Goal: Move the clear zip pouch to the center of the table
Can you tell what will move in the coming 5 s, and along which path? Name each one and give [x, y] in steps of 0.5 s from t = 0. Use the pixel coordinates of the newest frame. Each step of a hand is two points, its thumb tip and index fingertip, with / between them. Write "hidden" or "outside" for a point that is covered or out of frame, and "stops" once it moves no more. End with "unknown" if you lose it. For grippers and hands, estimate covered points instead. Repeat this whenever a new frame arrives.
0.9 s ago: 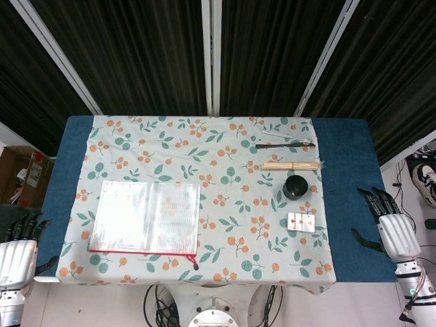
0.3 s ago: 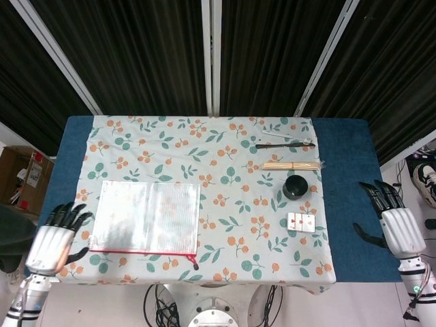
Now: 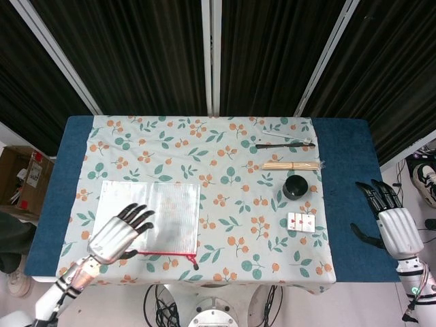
clear zip pouch with red zipper: [147, 217] [147, 217] [147, 217] [147, 217] [146, 217] [146, 216] [146, 208] [144, 203] stops
left robot hand: [138, 251]/[153, 225] [177, 264]/[197, 246] [186, 265]/[204, 249] [191, 264]/[205, 250] [195, 262]/[206, 250] [194, 252]/[202, 241] [188, 226]/[190, 215] [178, 213]/[177, 203] [172, 207]/[170, 197] [171, 206]/[168, 196] [166, 204]/[163, 195]
right robot hand: [351, 223]/[356, 183] [356, 224]/[362, 183] [358, 226]/[365, 185] [361, 227]/[367, 186] [360, 227]/[367, 186] [354, 223]/[359, 182] [321, 213]/[318, 175] [252, 208]/[237, 182] [202, 205]/[186, 187] [185, 208]/[172, 192] [174, 205]/[168, 198]

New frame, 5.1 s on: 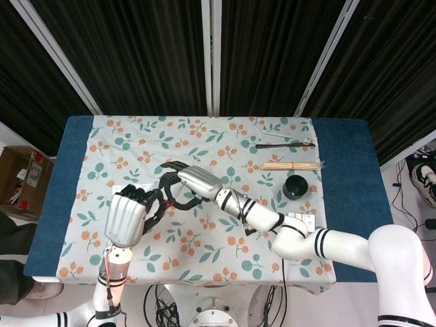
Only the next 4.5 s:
clear zip pouch with red zipper: [142, 203] [148, 200] [155, 198] [160, 193] [173, 188] [189, 185] [190, 189] [197, 198] [206, 204] [206, 206]
left robot hand: [165, 204]/[161, 195] [153, 202]/[148, 198] [153, 199]/[149, 196] [156, 202]/[153, 198] [145, 207]/[142, 202] [130, 208]/[127, 204] [127, 212]/[124, 197] [114, 212]/[110, 181] [90, 212]/[79, 176] [69, 217]/[57, 181]
right robot hand: [172, 204]/[168, 200] [175, 191]/[173, 187] [175, 189]/[174, 185] [178, 185]/[176, 181] [191, 183]/[189, 179] [209, 183]/[207, 180] [207, 191]/[205, 187] [225, 213]/[214, 196] [263, 222]/[244, 184] [282, 208]/[269, 169]

